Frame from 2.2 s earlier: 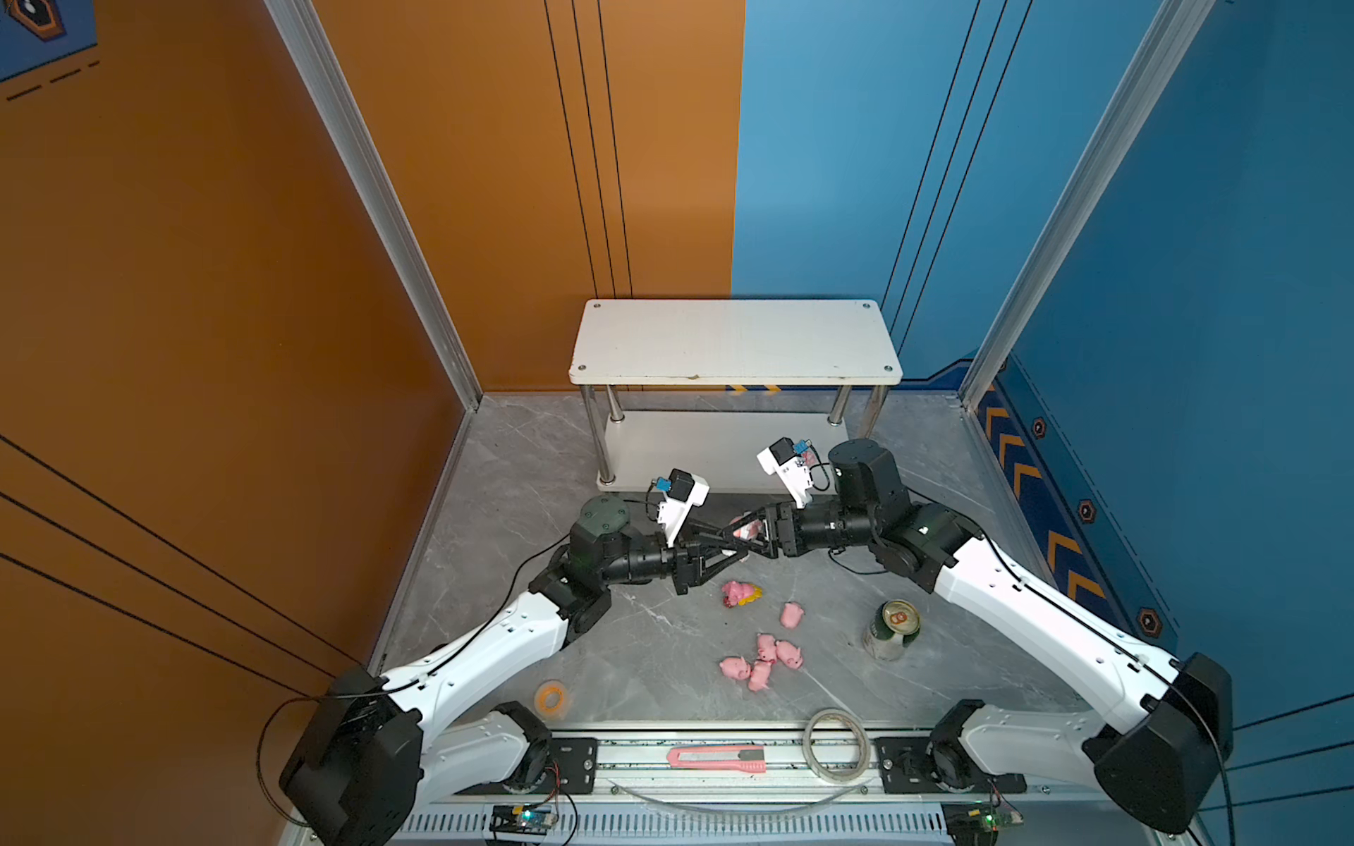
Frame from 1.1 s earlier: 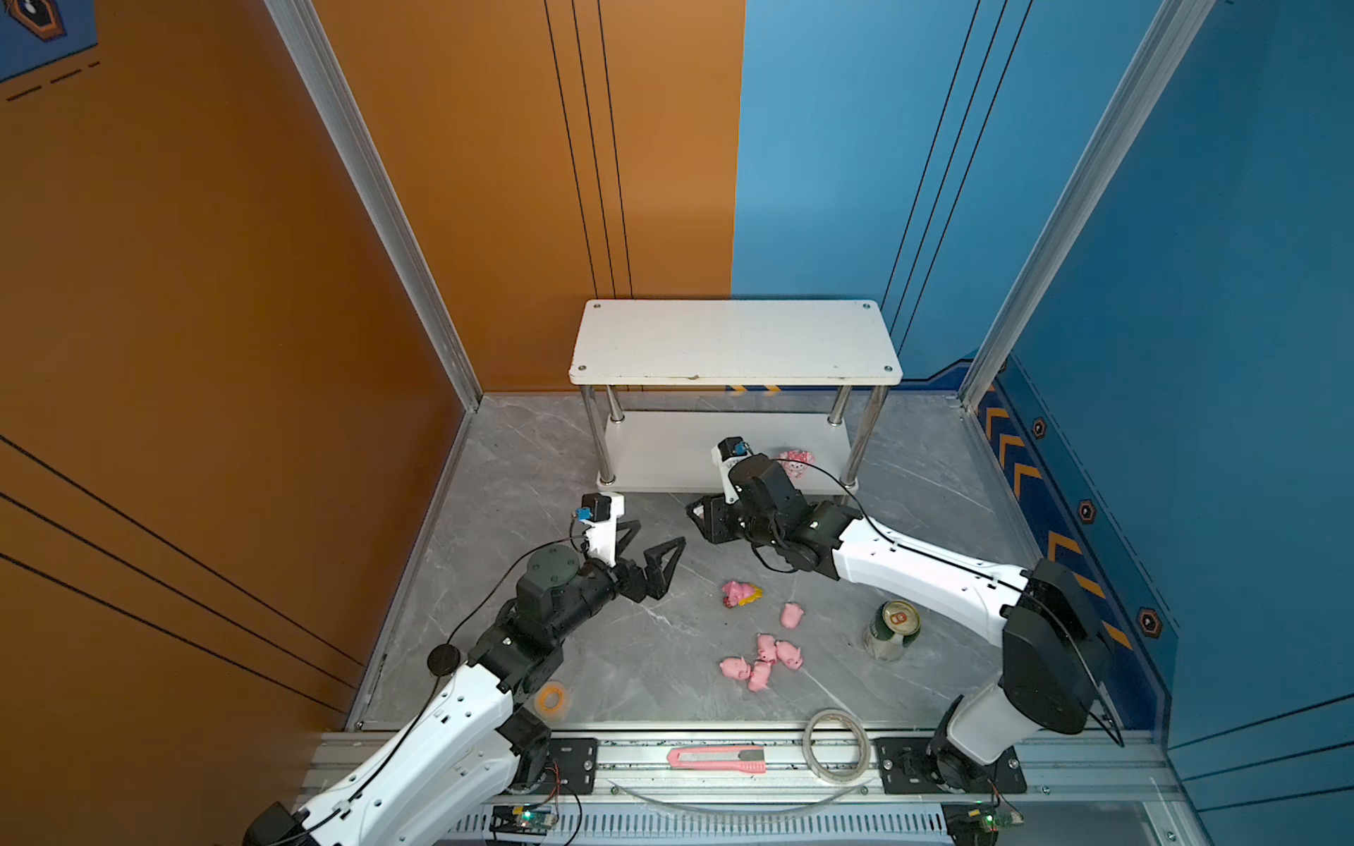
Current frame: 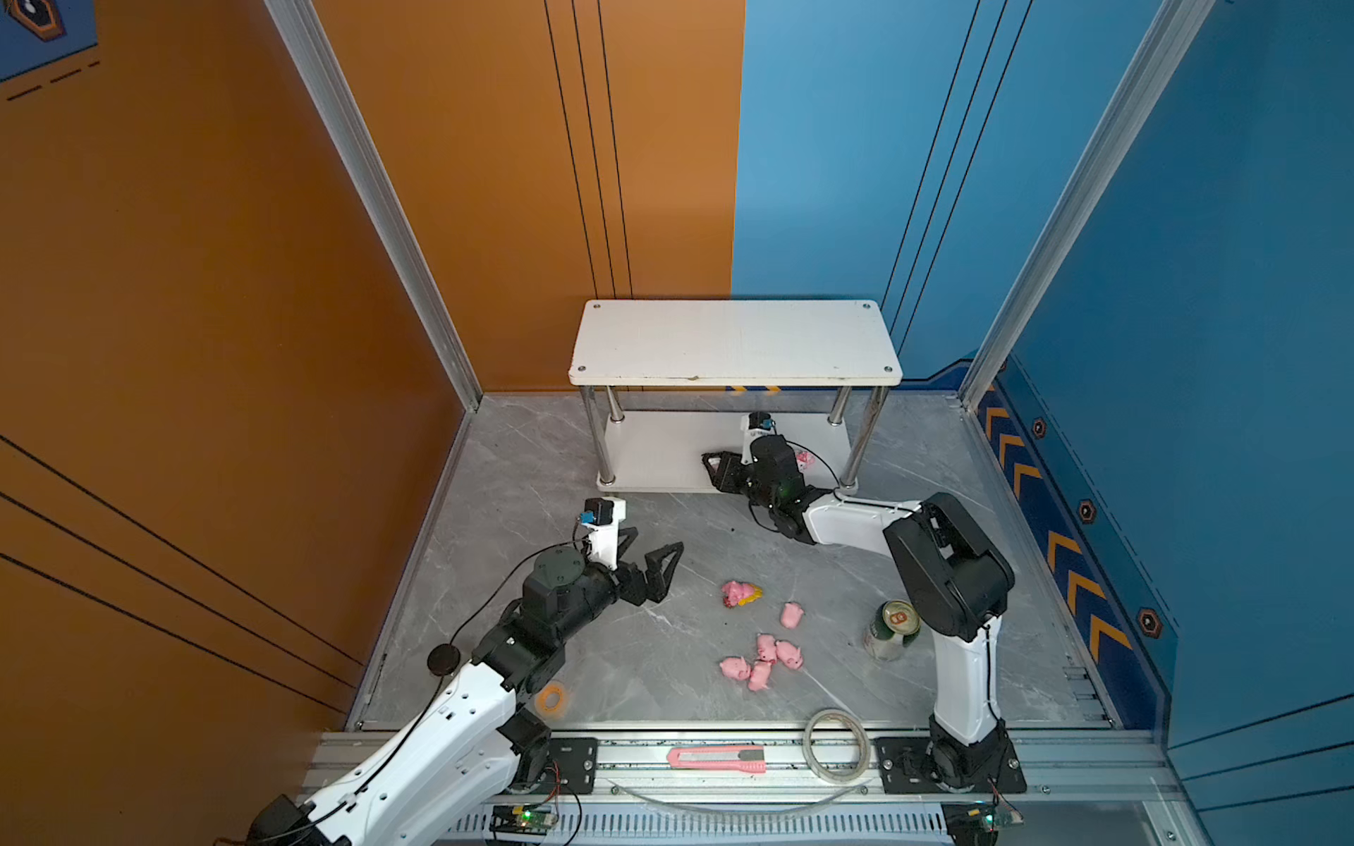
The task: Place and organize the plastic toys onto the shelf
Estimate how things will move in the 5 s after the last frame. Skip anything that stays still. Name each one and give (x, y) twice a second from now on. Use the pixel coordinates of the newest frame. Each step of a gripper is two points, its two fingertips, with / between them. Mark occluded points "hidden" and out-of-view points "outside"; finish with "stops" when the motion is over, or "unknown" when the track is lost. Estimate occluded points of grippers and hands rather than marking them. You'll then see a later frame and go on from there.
robot's left gripper: (636, 531)/(680, 546) (636, 532)/(680, 547) (637, 534)/(681, 548) (637, 534)/(681, 548) (638, 534)/(682, 549) (638, 535)/(682, 549) (638, 535)/(682, 549) (630, 543)/(677, 553) (645, 557)/(669, 561) (674, 539)/(675, 539) (662, 542)/(663, 542)
robot's right gripper: (707, 457)/(723, 460) (705, 451)/(720, 455) (701, 451)/(720, 455) (697, 450)/(720, 455) (697, 452)/(721, 457) (696, 453)/(722, 458) (696, 447)/(724, 452) (695, 477)/(720, 478) (704, 527)/(707, 527) (705, 541)/(708, 540) (705, 541)/(708, 541)

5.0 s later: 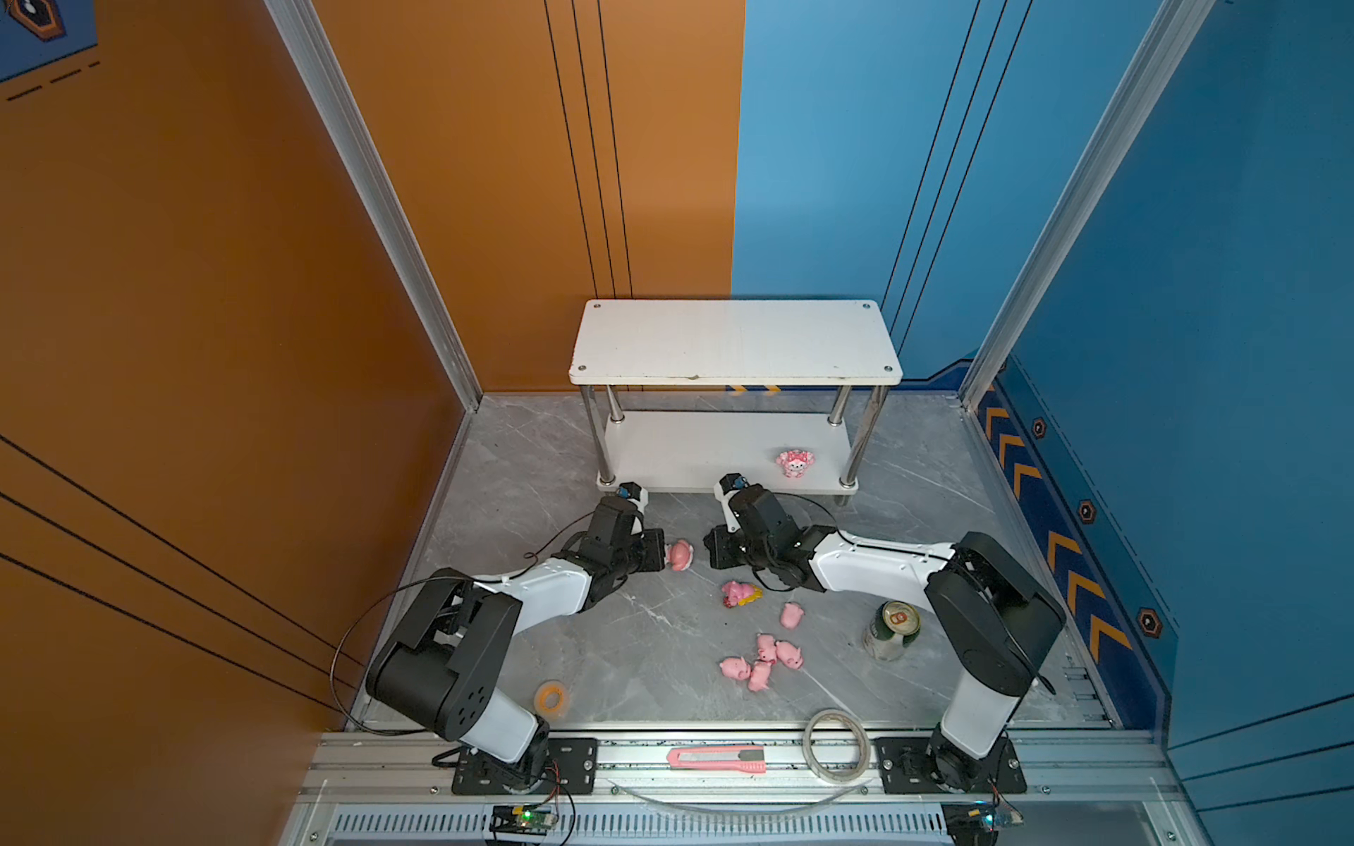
robot's left gripper: (662, 542)/(663, 542) (648, 561)/(649, 561) (656, 544)/(694, 552) (653, 557)/(691, 572) (677, 556)/(688, 561) (678, 557)/(688, 562) (678, 559)/(687, 563) (678, 563)/(686, 567) (675, 565)/(685, 569) (655, 559)/(669, 563) (605, 550)/(637, 552)
robot's right gripper: (705, 541)/(708, 541) (702, 542)/(708, 541) (693, 544)/(709, 542) (734, 506)/(755, 507) (740, 512)/(761, 514) (738, 518)/(759, 519) (740, 518)/(759, 519) (741, 521)/(760, 522) (759, 537)/(776, 537) (787, 546)/(797, 548) (852, 541)/(864, 547)

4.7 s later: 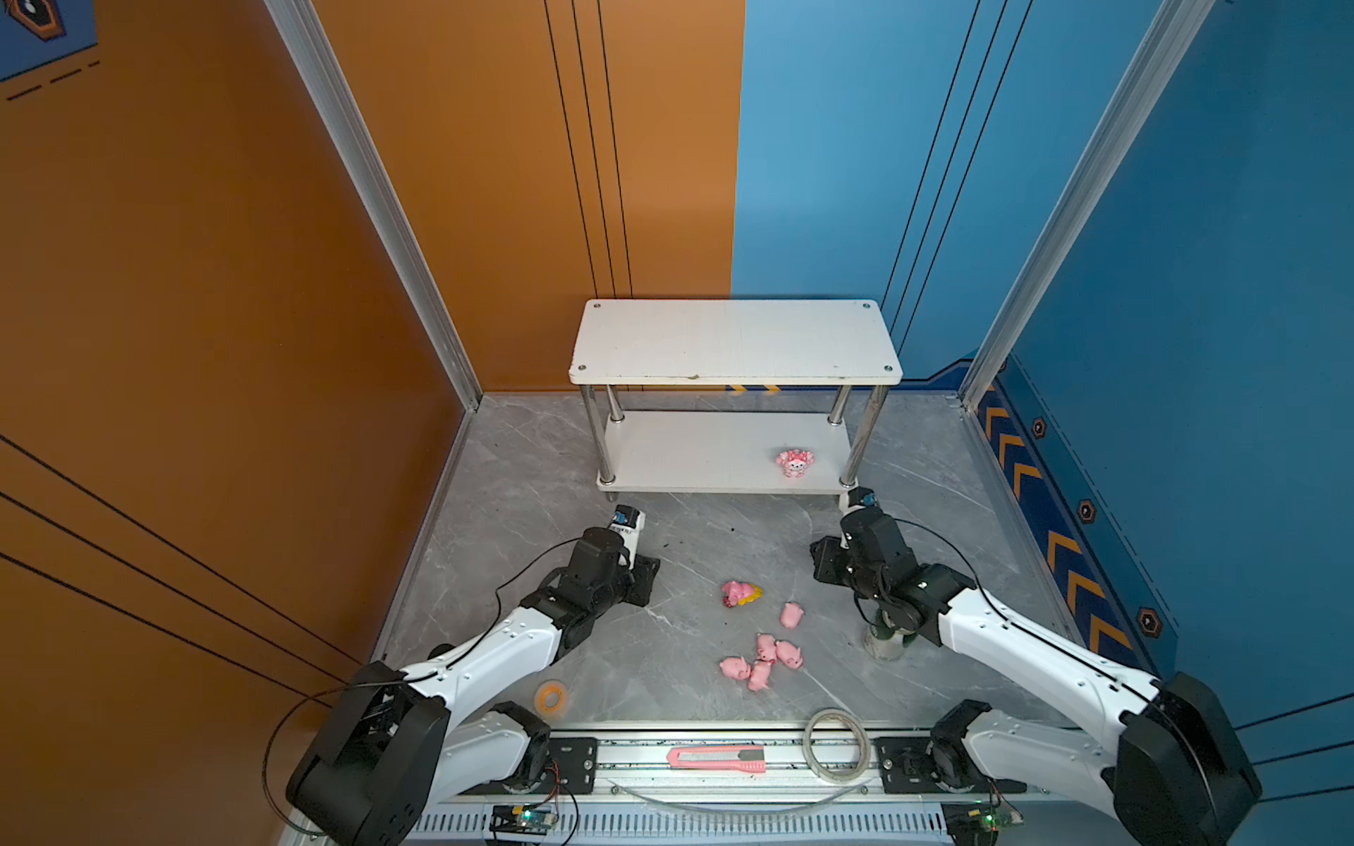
white two-tier shelf: (732, 393) (732, 393) (732, 393) (732, 393) (732, 391) (734, 383) (735, 372) (736, 364) stops
pink frilly doll toy: (793, 461) (793, 461) (793, 461) (793, 461) (793, 459) (793, 453) (793, 442) (793, 432) stops
robot's left gripper: (640, 559)/(658, 563) (585, 541)/(624, 538) (592, 518)/(630, 512) (606, 508)/(641, 502) (616, 496)/(647, 491) (623, 486)/(652, 480) (629, 473)/(657, 467) (638, 470)/(666, 465) (646, 458)/(673, 453) (652, 454)/(678, 449) (674, 471)/(702, 469)
robot's right gripper: (812, 548)/(822, 551) (857, 529)/(874, 540) (838, 507)/(856, 520) (837, 491)/(854, 505) (835, 484)/(850, 496) (835, 477)/(849, 489) (835, 462)/(848, 474) (835, 452)/(848, 465) (834, 446)/(847, 459) (832, 442)/(845, 455) (830, 457)/(848, 476)

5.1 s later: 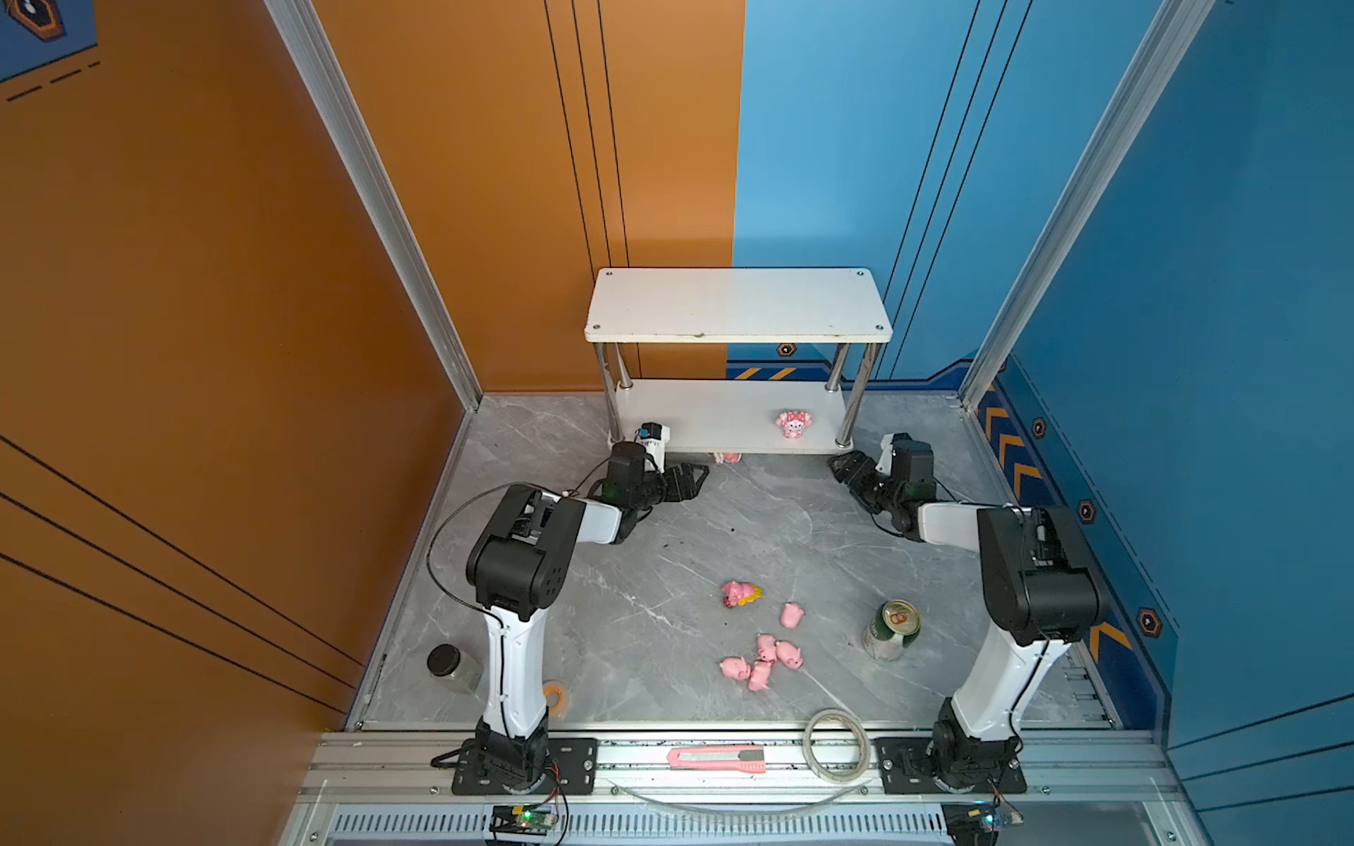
round pink and white toy: (726, 453) (726, 453) (726, 453) (726, 453) (719, 453) (705, 454) (689, 457) (679, 459) (674, 461) stops
robot's left gripper: (680, 470)/(707, 469) (698, 458)/(726, 459) (704, 462)/(733, 461) (682, 499)/(712, 499) (671, 516)/(702, 516) (659, 520)/(689, 519) (616, 503)/(653, 496) (632, 484)/(666, 475) (652, 467)/(680, 458) (657, 463)/(684, 454) (656, 494)/(680, 485)
robot's right gripper: (829, 461)/(848, 481) (774, 461)/(796, 486) (749, 452)/(768, 477) (724, 431)/(743, 456) (719, 420)/(738, 445) (694, 427)/(714, 450) (664, 465)/(687, 486) (690, 442)/(715, 465) (664, 434)/(690, 454) (661, 431)/(685, 452) (652, 466)/(672, 487)

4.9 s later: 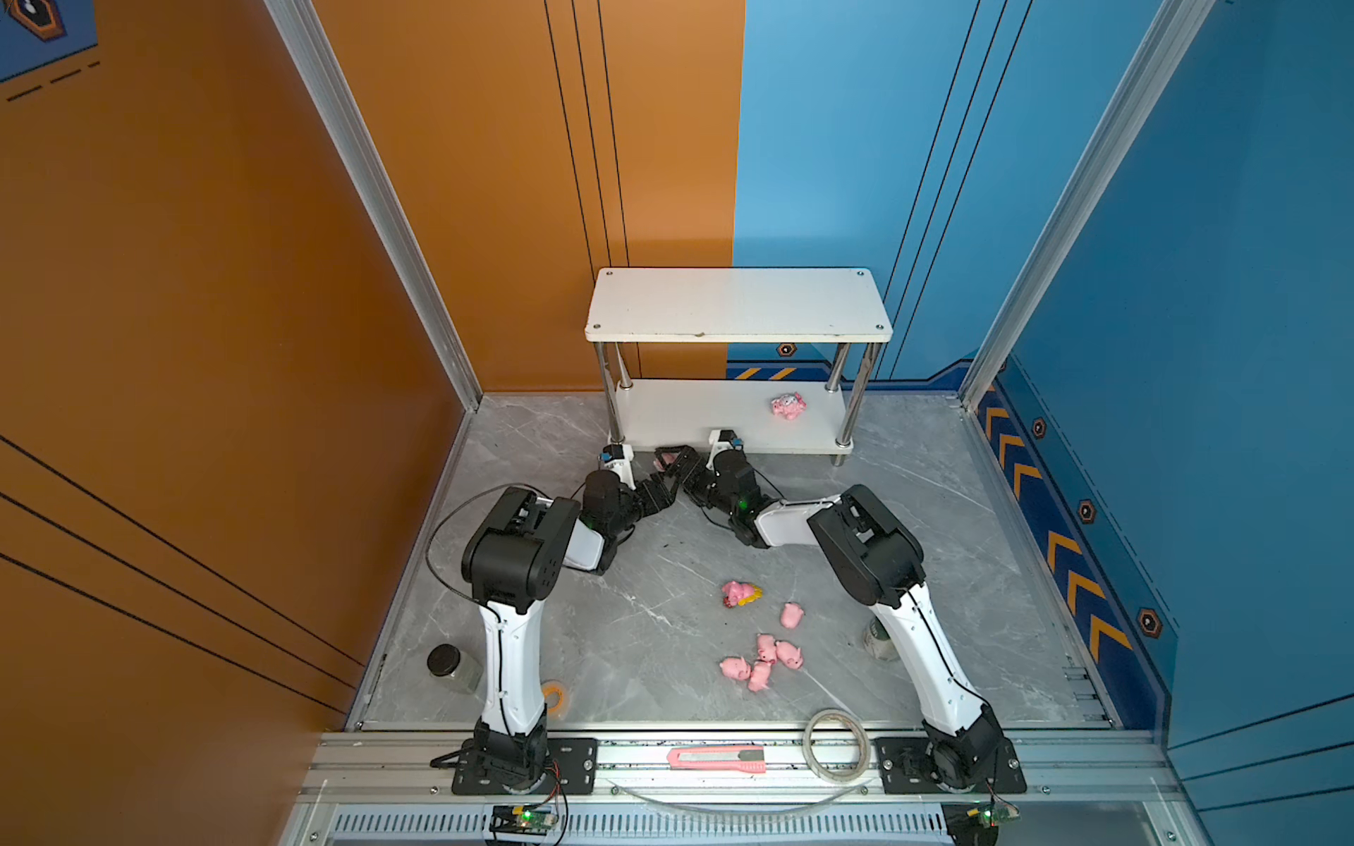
round pink and white toy: (669, 459) (667, 459) (668, 460) (661, 461) (662, 504) (670, 550) stops
robot's left gripper: (658, 483)/(682, 474) (645, 506)/(670, 497) (648, 466)/(671, 457) (646, 462)/(668, 452) (647, 497)/(668, 487) (649, 533)/(674, 527) (619, 436)/(659, 435) (601, 420)/(643, 417) (603, 399)/(642, 397) (611, 385)/(648, 383) (613, 367)/(634, 366)
robot's right gripper: (656, 454)/(676, 476) (665, 484)/(688, 505) (665, 439)/(690, 457) (645, 435)/(668, 453) (645, 472)/(666, 488) (669, 514)/(694, 529) (776, 469)/(808, 479) (818, 428)/(858, 436) (818, 408)/(857, 410) (826, 384)/(855, 384) (840, 384)/(856, 382)

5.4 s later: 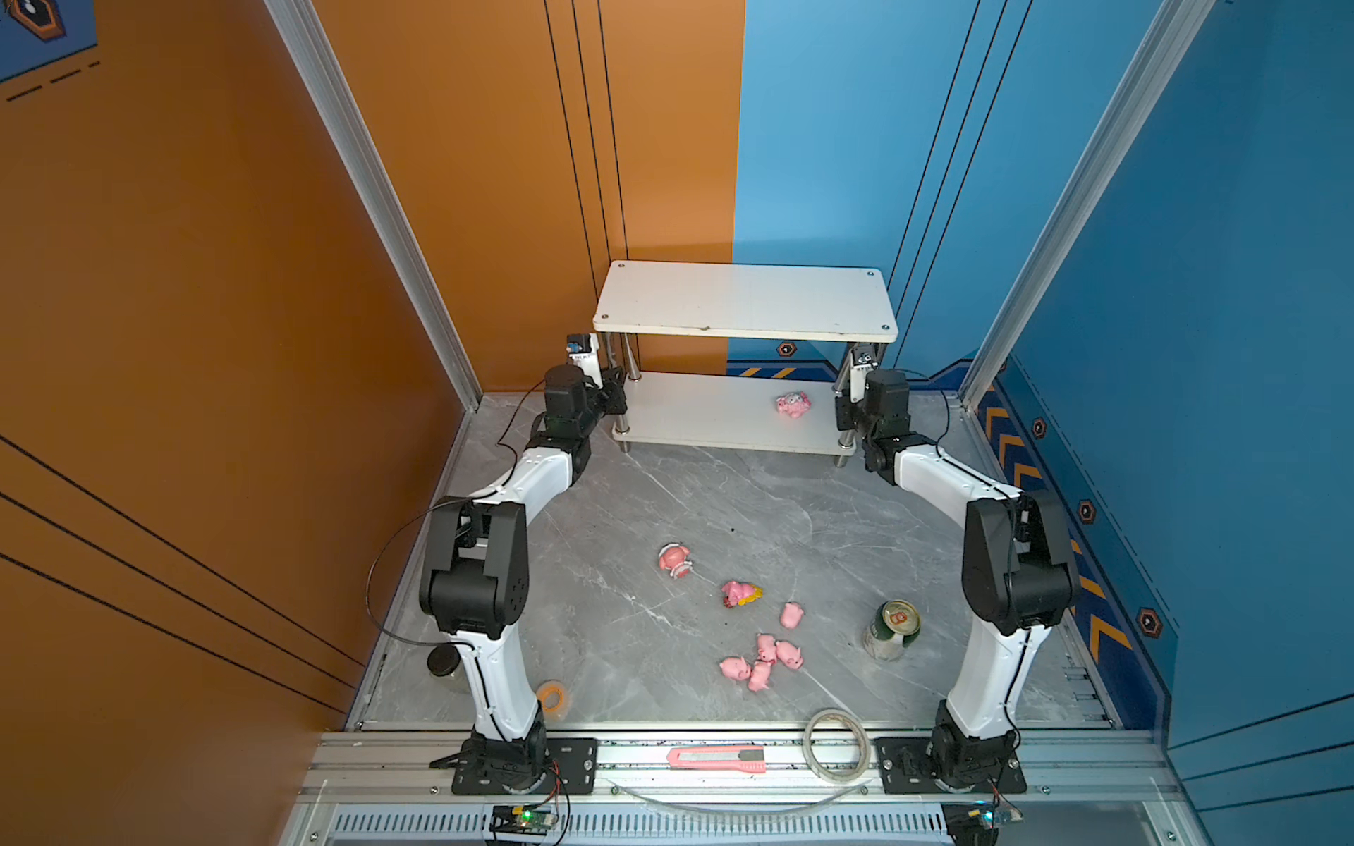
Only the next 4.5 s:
white two-tier shelf: (741, 353) (757, 374) (776, 390) (781, 379) (774, 371) (773, 380) (774, 390) stops
pink frilly doll toy: (791, 404) (806, 428) (823, 443) (827, 436) (822, 430) (821, 433) (821, 436) (821, 438) (821, 438) hidden
robot's left gripper: (613, 368)/(624, 368) (617, 382)/(642, 385) (616, 406)/(661, 412) (640, 401)/(651, 403) (623, 402)/(646, 404) (621, 402)/(656, 406) (630, 424)/(667, 429) (612, 436)/(660, 442) (612, 465)/(660, 470) (616, 471)/(664, 477)
robot's right gripper: (846, 388)/(859, 386) (861, 419)/(872, 417) (893, 437)/(904, 435) (894, 418)/(904, 416) (887, 401)/(896, 400) (891, 422)/(900, 423) (893, 437)/(905, 440) (889, 453)/(921, 465) (790, 480)/(839, 494) (803, 441)/(845, 463)

